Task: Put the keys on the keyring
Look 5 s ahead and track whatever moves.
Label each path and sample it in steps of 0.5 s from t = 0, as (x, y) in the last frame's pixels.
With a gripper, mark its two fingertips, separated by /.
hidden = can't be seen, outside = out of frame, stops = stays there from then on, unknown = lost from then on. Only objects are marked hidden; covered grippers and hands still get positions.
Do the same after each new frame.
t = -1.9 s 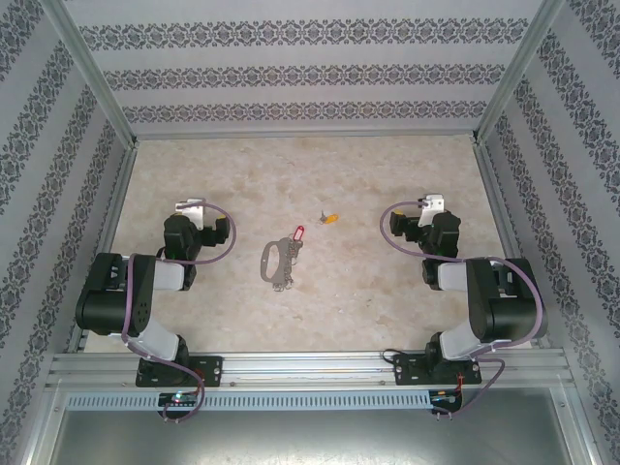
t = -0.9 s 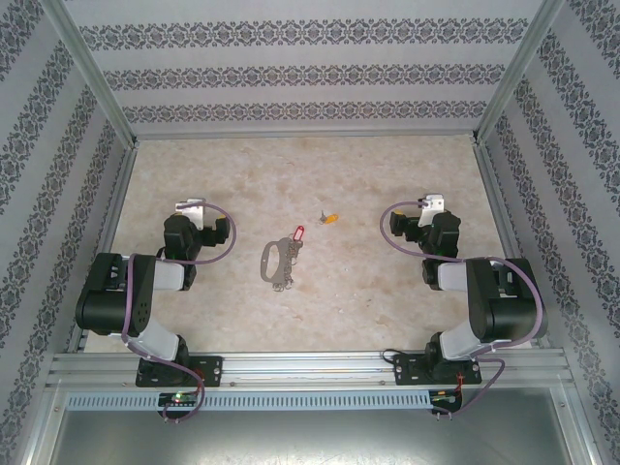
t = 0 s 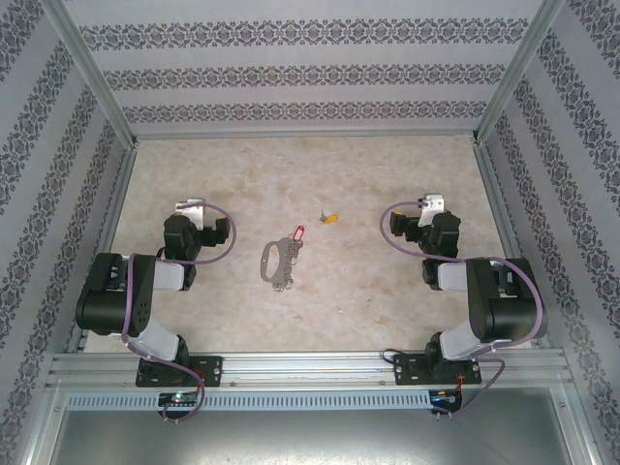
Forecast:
robot's left gripper: (189, 214)/(221, 216) (188, 214)/(221, 216) (183, 207)/(217, 208) (189, 197)/(220, 191) (222, 219)/(254, 215) (225, 241)/(257, 230) (245, 246)/(275, 237) (250, 256)/(268, 250) (254, 279)/(267, 275) (264, 287)/(274, 284) (270, 287)/(277, 285)
robot's right gripper: (398, 211)/(430, 210) (398, 211)/(430, 210) (394, 201)/(428, 199) (368, 208)/(403, 203) (350, 217)/(384, 214) (336, 223)/(368, 221) (332, 230)/(364, 232) (318, 247)/(344, 243) (316, 254)/(344, 251) stops

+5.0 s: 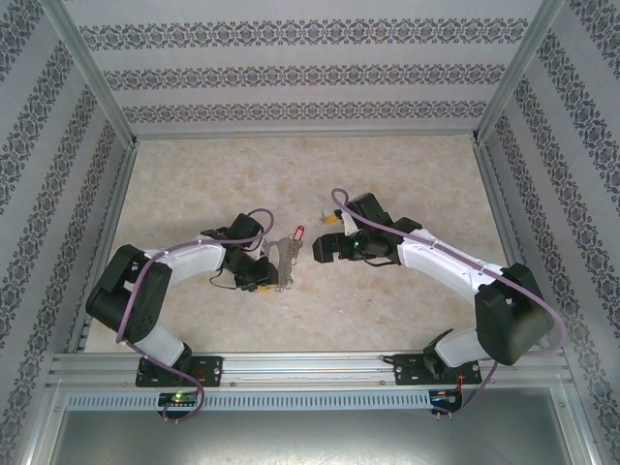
metal keyring holder with red tag: (281, 260) (281, 260) (282, 260) (282, 253) (278, 246) (274, 251) (288, 227) (290, 212) (290, 201) (289, 195) (291, 191)
robot's left gripper: (270, 287)/(277, 285) (273, 286)/(276, 284) (278, 285)/(279, 285) (278, 273)/(278, 273) (272, 244)/(272, 244) (272, 224)/(272, 224) (282, 198)/(282, 198) (281, 174)/(281, 174) (286, 167)/(286, 167) (285, 165)/(285, 165) (284, 161)/(284, 161)
robot's right gripper: (318, 253)/(347, 250) (318, 253)/(347, 251) (319, 253)/(348, 251) (320, 250)/(350, 248) (318, 229)/(343, 226) (312, 210)/(330, 205) (308, 188)/(317, 184) (300, 178)/(307, 173) (291, 173)/(298, 166) (290, 168)/(292, 166) (290, 168)/(291, 167)

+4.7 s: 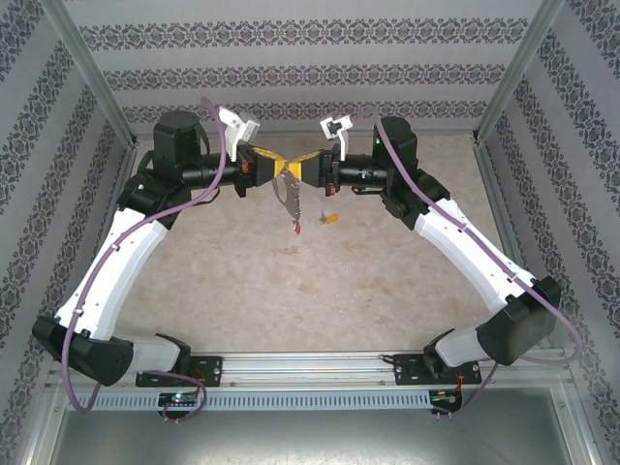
metal keyring holder with red tag: (289, 193) (292, 190) (294, 189) (294, 198) (294, 210) (294, 216) (295, 217) (295, 214) (289, 224) (278, 238) (265, 240)
robot's left gripper: (284, 163)/(284, 163) (283, 161)/(283, 161) (276, 158)/(284, 168) (277, 161)/(286, 177) (287, 172)/(293, 187) (290, 181)/(293, 189) (292, 188)/(292, 188) (292, 192)/(292, 192) (286, 199)/(286, 199) (272, 216)/(272, 216) (262, 222)/(262, 222)
robot's right gripper: (290, 167)/(291, 167) (292, 166)/(292, 166) (298, 165)/(298, 165) (301, 172)/(302, 171) (298, 184)/(298, 183) (296, 187)/(297, 186) (297, 185)/(297, 184) (306, 180)/(317, 158) (340, 164)/(361, 162) (327, 205)/(347, 204) (313, 214)/(330, 210)

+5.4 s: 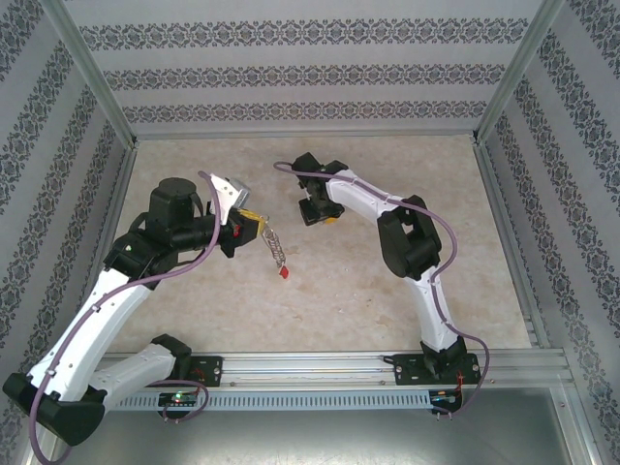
metal keyring holder with red tag: (271, 243) (270, 239) (274, 237) (274, 236) (274, 233) stops
key with yellow tag: (328, 218) (328, 218) (328, 218) hidden hidden hidden (351, 239) stops
robot's left gripper: (263, 222)/(263, 222) (265, 219)/(265, 219) (266, 217)/(266, 217) (268, 216)/(268, 216) (269, 214)/(269, 214) stops
robot's right gripper: (313, 220)/(327, 215) (318, 222)/(327, 219) (320, 223)/(326, 221) (324, 219)/(326, 218) (328, 219)/(329, 218) (337, 233)/(338, 233) (342, 243)/(344, 243) (342, 243)/(352, 241) stops

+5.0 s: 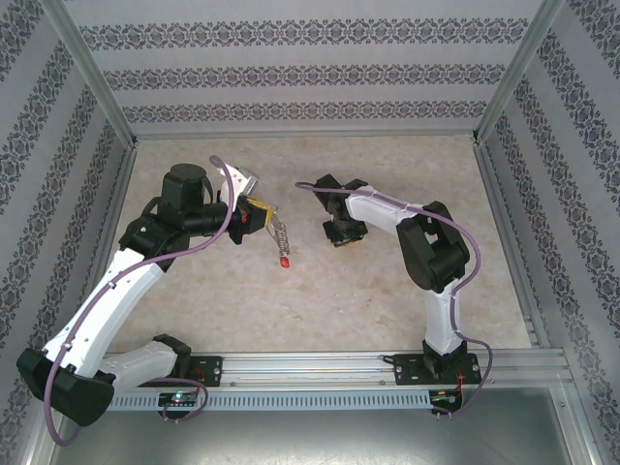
robot's right gripper: (342, 242)/(348, 240) (347, 243)/(349, 243) (352, 242)/(353, 242) (355, 242)/(357, 242) (354, 244)/(359, 244) (354, 242)/(357, 242) stops

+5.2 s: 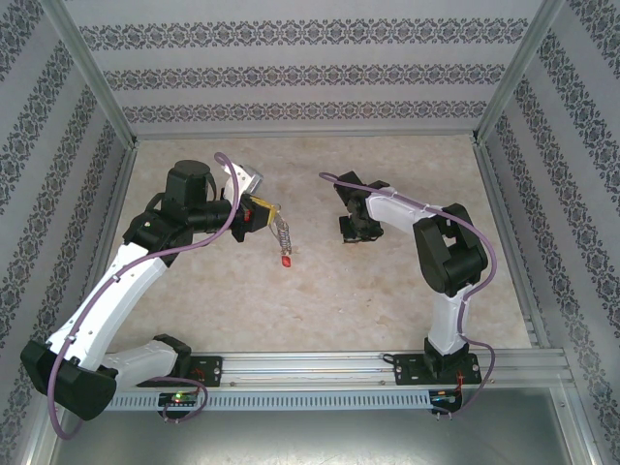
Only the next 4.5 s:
metal keyring holder with red tag: (280, 231) (279, 231) (279, 230) (280, 228) (280, 226) (282, 220) (283, 214) (285, 209) stops
key with yellow tag: (354, 239) (354, 239) (354, 239) (354, 239) (349, 235) (327, 215) (304, 195) (295, 190) (291, 187) (288, 182)
robot's left gripper: (275, 211)/(275, 211) (274, 211)/(274, 211) (274, 210)/(274, 210) (274, 208)/(274, 208) (273, 205)/(273, 205) (276, 197)/(276, 197) (277, 186)/(277, 186) stops
robot's right gripper: (355, 239)/(358, 239) (355, 239)/(358, 239) (354, 239)/(358, 239) (355, 240)/(358, 240) (354, 236)/(354, 236) (328, 183)/(328, 183) (306, 166)/(306, 165) (295, 181)/(295, 181) (291, 175)/(291, 175) (288, 169)/(288, 169)

